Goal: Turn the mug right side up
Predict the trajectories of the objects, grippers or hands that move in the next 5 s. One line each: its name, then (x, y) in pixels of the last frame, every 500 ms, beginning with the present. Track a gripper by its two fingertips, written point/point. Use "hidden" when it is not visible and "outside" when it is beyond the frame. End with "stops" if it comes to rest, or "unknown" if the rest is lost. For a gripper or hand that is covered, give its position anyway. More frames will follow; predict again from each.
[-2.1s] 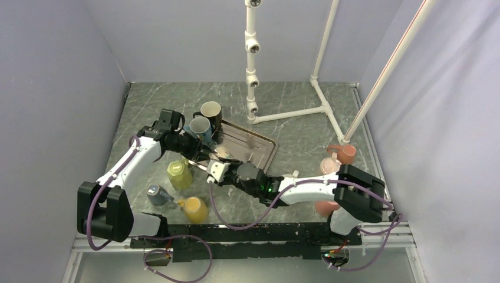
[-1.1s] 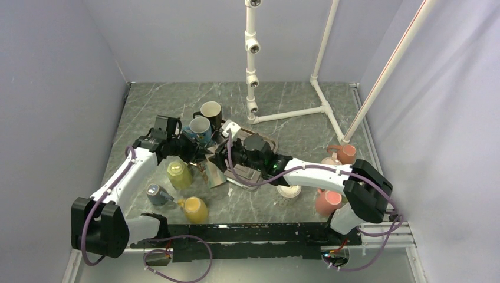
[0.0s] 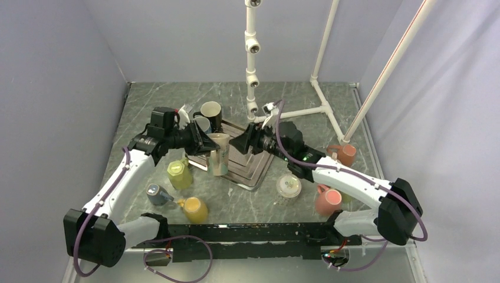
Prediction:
beige patterned mug: (219, 154) (229, 153) (239, 151) (239, 153) (236, 156) (233, 157) (230, 155) (229, 158) (215, 153) (200, 148) (191, 145)
robot's left gripper: (218, 149)/(219, 147) (234, 149)/(235, 149) (238, 157)/(239, 158) (237, 162)/(237, 164) (223, 150)/(230, 153) (215, 153)/(226, 150) (220, 157)/(225, 155) (217, 154)/(217, 154) (202, 148)/(202, 148) (187, 143)/(187, 143) (180, 142)/(180, 142)
robot's right gripper: (230, 141)/(241, 138) (244, 138)/(257, 140) (252, 143)/(262, 145) (253, 152)/(256, 153) (250, 151)/(251, 151) (246, 151)/(246, 151) (239, 149)/(246, 148) (251, 138)/(261, 139) (257, 141)/(267, 141) stops

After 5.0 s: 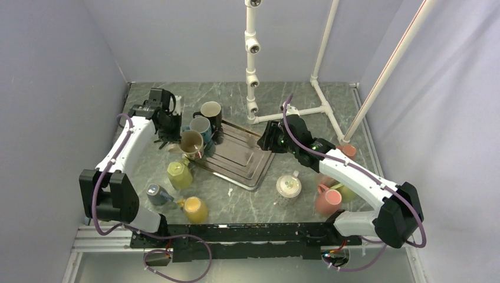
lime green faceted mug: (180, 174) (180, 174) (180, 174) (180, 174) (180, 174) (182, 173) (182, 173) (183, 174) (189, 177) (204, 179) (215, 182)
robot's left gripper: (180, 142)/(180, 142) (175, 142)/(184, 141) (169, 137)/(186, 135) (165, 150)/(184, 146) (169, 174)/(188, 166) (171, 175)/(187, 168) (167, 178)/(188, 168) (172, 171)/(186, 164) (179, 176)/(195, 171) (196, 175)/(211, 174) (204, 177)/(221, 179)
robot's right gripper: (259, 142)/(269, 143) (258, 143)/(269, 144) (255, 144)/(267, 145) (245, 149)/(257, 147) (242, 152)/(254, 150) (241, 153)/(253, 151) (240, 154)/(252, 152) (240, 154)/(252, 152) (239, 155)/(250, 152) (235, 163)/(244, 159) (227, 166)/(231, 163)

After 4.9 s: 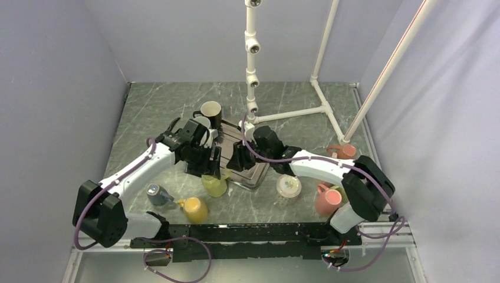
lime green faceted mug: (214, 182) (214, 185) (212, 189) (212, 190) (212, 192) (213, 194) (213, 195) (214, 193) (229, 164) (245, 130) (247, 119)
robot's left gripper: (203, 176)/(219, 178) (206, 179)/(225, 182) (198, 172)/(218, 174) (170, 164)/(194, 158) (157, 156)/(181, 147) (157, 155)/(182, 147) (157, 157)/(181, 149) (155, 159)/(179, 150) (158, 157)/(182, 148) (194, 146)/(213, 145) (226, 148)/(238, 149)
robot's right gripper: (227, 166)/(232, 163) (227, 169)/(231, 167) (224, 188)/(227, 185) (226, 191)/(231, 179) (222, 190)/(219, 178) (227, 198)/(225, 192) (226, 199)/(225, 191) (223, 193)/(223, 191) (237, 174)/(238, 171) (249, 137)/(251, 136) (246, 130)/(247, 130)

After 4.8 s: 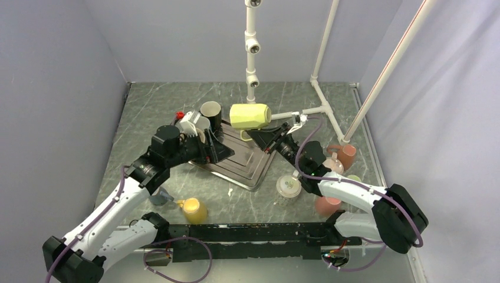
lime green faceted mug: (250, 117) (241, 121) (239, 122) (237, 121) (236, 122) (234, 128) (230, 135) (222, 152) (216, 161) (214, 158) (213, 158)
robot's left gripper: (220, 152)/(233, 152) (231, 143)/(239, 145) (238, 144)/(241, 145) (239, 144)/(240, 144) (237, 145)/(238, 146) (232, 150)/(234, 151) (225, 149)/(227, 149) (213, 167)/(216, 168) (208, 176)/(210, 177) (206, 172)/(208, 172) (204, 171)/(207, 172)
robot's right gripper: (248, 131)/(249, 130) (238, 138)/(238, 137) (236, 137)/(235, 137) (235, 136)/(234, 136) (233, 138)/(233, 138) (244, 139)/(244, 138) (258, 134)/(264, 136) (264, 133)/(274, 135) stops

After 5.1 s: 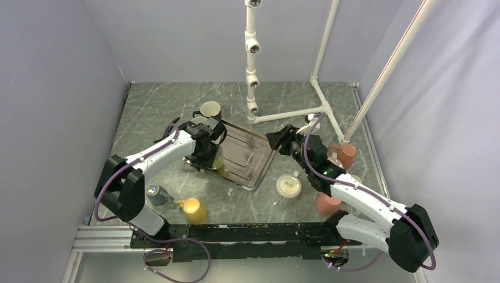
yellow mug: (195, 211) (195, 211) (195, 211) (194, 211) (193, 210) (210, 206) (224, 210) (234, 209) (240, 209) stops
robot's left gripper: (200, 170)/(206, 172) (195, 160)/(210, 164) (169, 149)/(194, 150) (147, 137)/(175, 133) (154, 138)/(181, 135) (162, 146)/(188, 144) (185, 159)/(204, 166) (208, 170)/(219, 183) (224, 182)/(227, 195) (232, 198)/(232, 208) (232, 203)/(232, 209)
robot's right gripper: (267, 134)/(277, 135) (266, 130)/(280, 133) (232, 161)/(244, 150) (192, 212)/(199, 189) (187, 215)/(193, 195) (208, 209)/(211, 192) (224, 215)/(223, 198) (236, 212)/(236, 195) (242, 210)/(244, 189) (247, 189)/(253, 168) (250, 178)/(259, 158)

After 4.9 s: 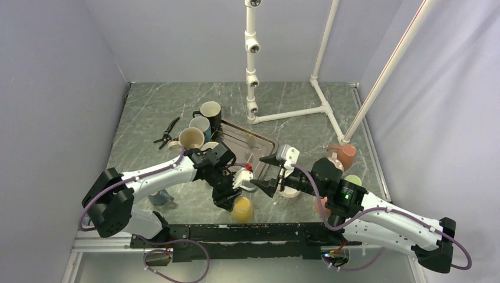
yellow mug: (241, 210) (243, 203) (242, 201) (242, 196) (247, 171) (248, 130) (246, 112) (249, 110) (249, 111) (247, 108) (246, 106)
robot's left gripper: (232, 203)/(232, 210) (233, 201)/(233, 204) (230, 200)/(230, 203) (227, 198)/(228, 200) (233, 179)/(234, 182) (238, 140)/(240, 142) (242, 127)/(243, 128) (248, 127)/(248, 129) (248, 129)/(247, 131) (244, 128)/(244, 138) (218, 117)/(228, 125)
robot's right gripper: (250, 180)/(259, 159) (249, 178)/(258, 158) (249, 178)/(258, 159) (249, 178)/(258, 159) (258, 159)/(273, 141) (259, 140)/(277, 133) (259, 127)/(270, 123) (251, 130)/(254, 125) (248, 129)/(248, 127) (248, 126)/(248, 125) (250, 124)/(251, 123)

